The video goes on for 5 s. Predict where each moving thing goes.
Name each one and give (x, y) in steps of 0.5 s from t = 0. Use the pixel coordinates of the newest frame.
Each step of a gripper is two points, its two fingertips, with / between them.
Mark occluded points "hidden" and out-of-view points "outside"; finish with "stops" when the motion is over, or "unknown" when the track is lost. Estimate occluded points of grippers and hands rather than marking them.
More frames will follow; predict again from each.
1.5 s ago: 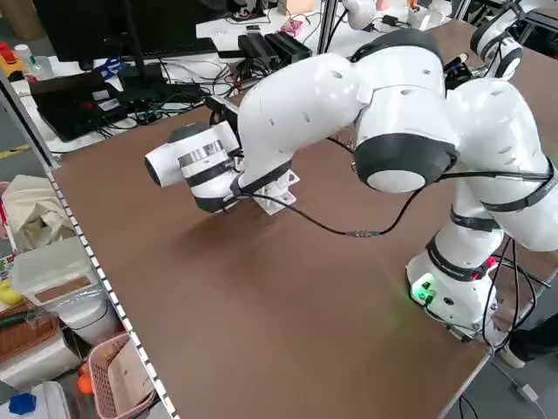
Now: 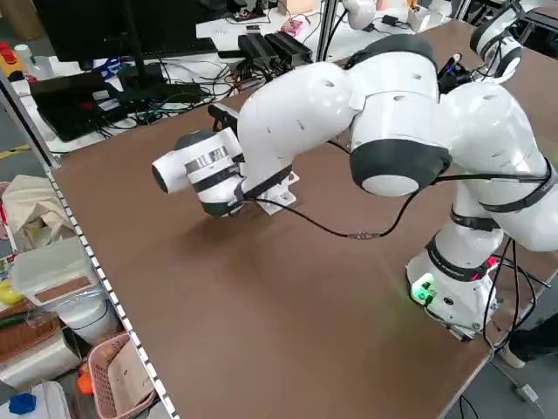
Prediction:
left gripper: (269, 127)/(275, 133) (269, 130)/(274, 135) (269, 133)/(274, 138) (269, 136)/(274, 141) (268, 138)/(274, 143) (268, 140)/(273, 145) (268, 141)/(273, 147) (267, 140)/(274, 149) (265, 139)/(276, 151) (261, 135)/(277, 153) (255, 122)/(274, 143)

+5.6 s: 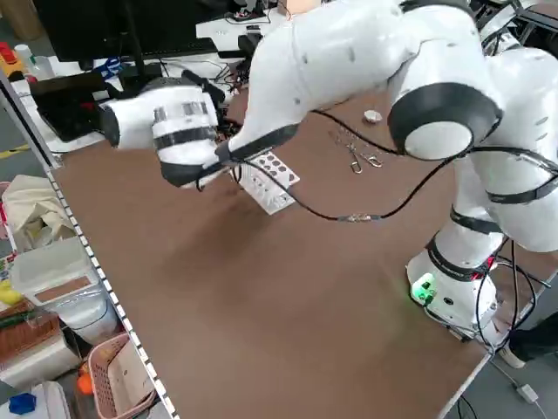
left gripper: (248, 98)/(267, 119) (255, 56)/(278, 75) (263, 30)/(289, 47) (271, 27)/(300, 42) (279, 24)/(310, 37) outside outside outside outside outside outside

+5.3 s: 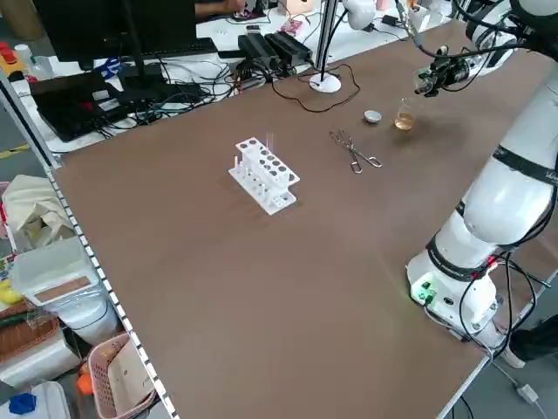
small clear glass beaker: (418, 85) (418, 84) (418, 84) (419, 82) (424, 71) (429, 61) (437, 62) (445, 63) (456, 65) (469, 66) (481, 67)
right gripper: (417, 75)/(417, 92) (416, 76)/(416, 92) (416, 76)/(416, 92) (416, 75)/(417, 89) (420, 65)/(424, 78) (425, 56)/(431, 67) (432, 58)/(440, 68) (440, 59)/(449, 69) (450, 61)/(460, 70) (463, 63)/(473, 71) (475, 65)/(487, 72)

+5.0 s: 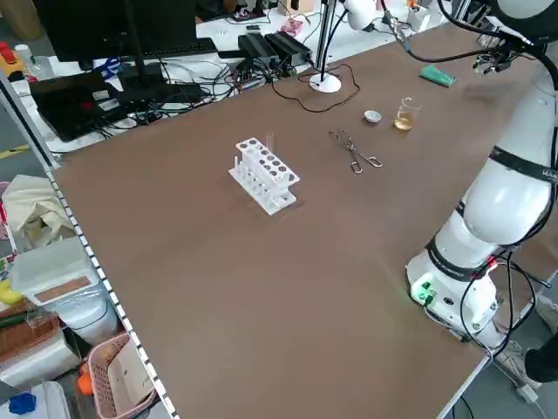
small clear glass beaker: (481, 67) (484, 72) (487, 75) (488, 77) (490, 80) (491, 82) stops
right gripper: (475, 65)/(487, 72) (477, 71)/(489, 77) (479, 76)/(491, 82) (481, 78)/(493, 84) (482, 80)/(495, 87) (483, 82)/(497, 89) (483, 84)/(496, 91) (482, 85)/(496, 93) (481, 83)/(498, 92) (480, 82)/(500, 91) (481, 80)/(501, 89)

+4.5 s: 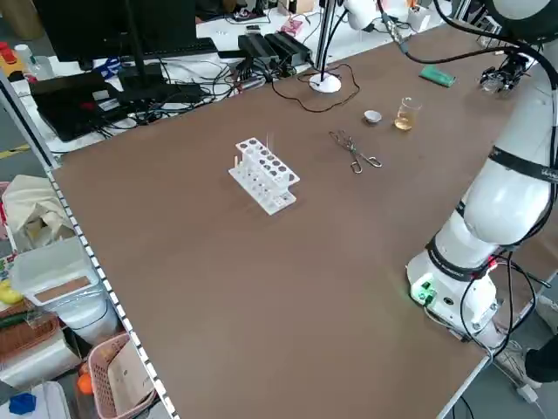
right gripper: (480, 82)/(500, 91) (481, 80)/(501, 89) (482, 78)/(503, 87) (483, 75)/(505, 84) (485, 69)/(507, 78) (487, 63)/(509, 72) (489, 53)/(510, 62) (489, 40)/(511, 50) outside outside outside

